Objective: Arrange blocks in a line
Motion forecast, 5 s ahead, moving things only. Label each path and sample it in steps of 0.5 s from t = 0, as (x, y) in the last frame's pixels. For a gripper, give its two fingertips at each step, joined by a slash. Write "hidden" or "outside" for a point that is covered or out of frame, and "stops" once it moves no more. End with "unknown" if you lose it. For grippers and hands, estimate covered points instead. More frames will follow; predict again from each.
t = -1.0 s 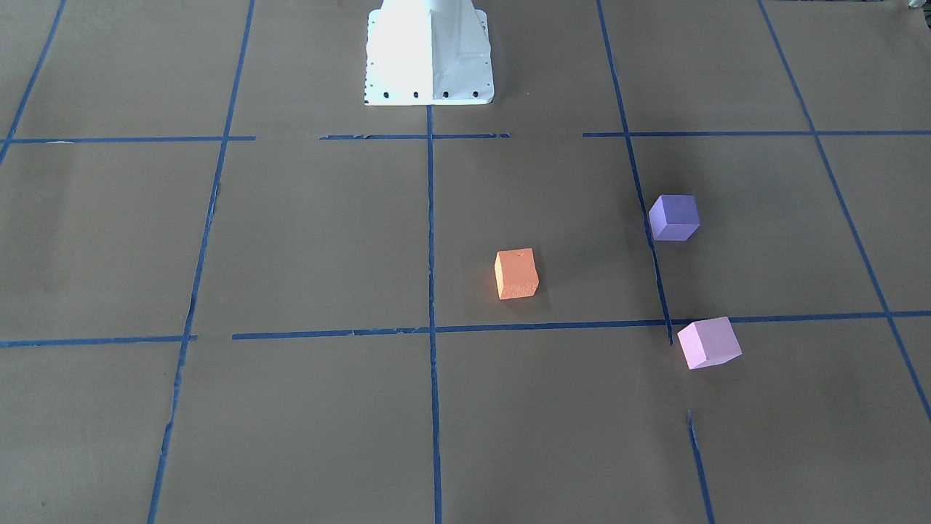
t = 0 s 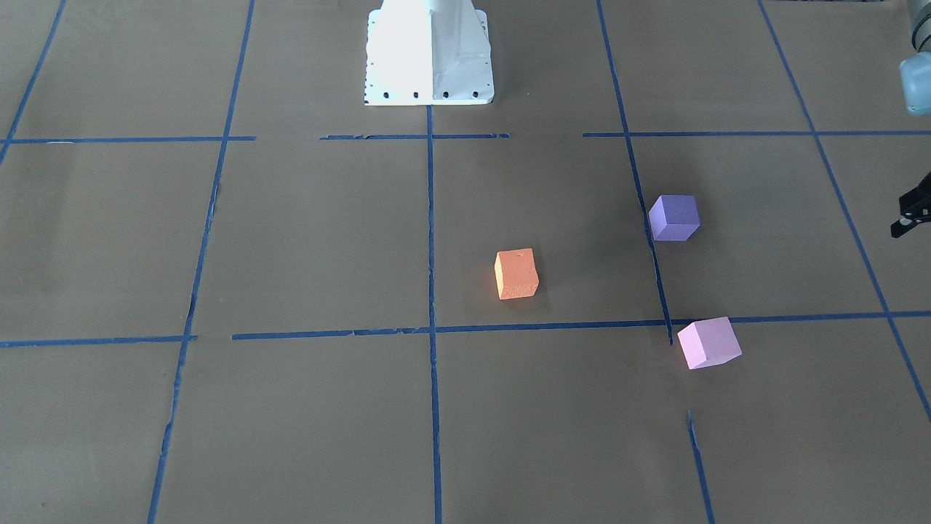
orange block: (516, 274) (516, 274) (516, 274) (516, 274) (516, 274) (516, 274) (522, 274) (592, 275) (662, 276) (679, 278) (685, 279)
robot's left gripper: outside/(894, 235) (764, 271)/(706, 259) (612, 263)/(558, 261) (555, 264)/(503, 270) (544, 265)/(494, 273) (538, 267)/(490, 273) (533, 271)/(495, 275) (591, 273)/(563, 275) (675, 275)/(647, 275) (715, 277)/(685, 277) (707, 272)/(668, 270)

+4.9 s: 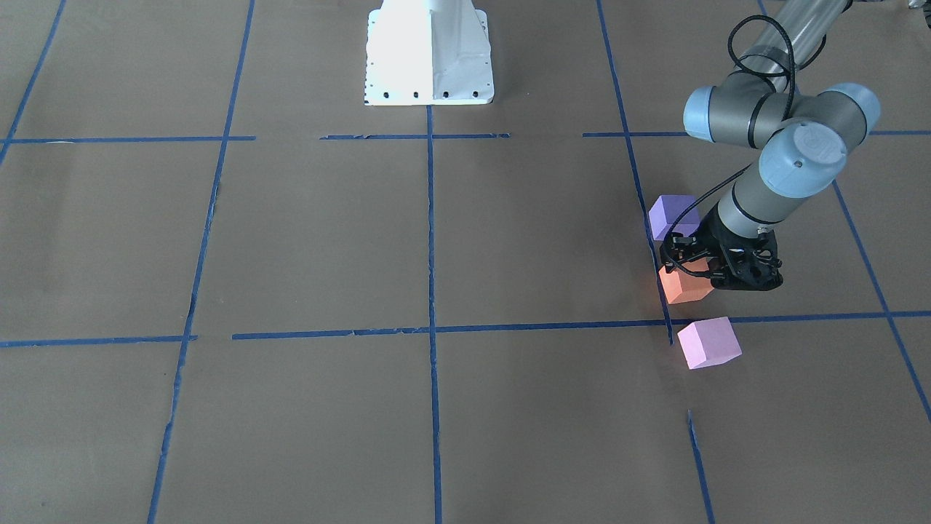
robot's left gripper: (708, 272)/(668, 270) (756, 276)/(703, 274) (925, 269)/(861, 258) outside outside outside outside outside stops

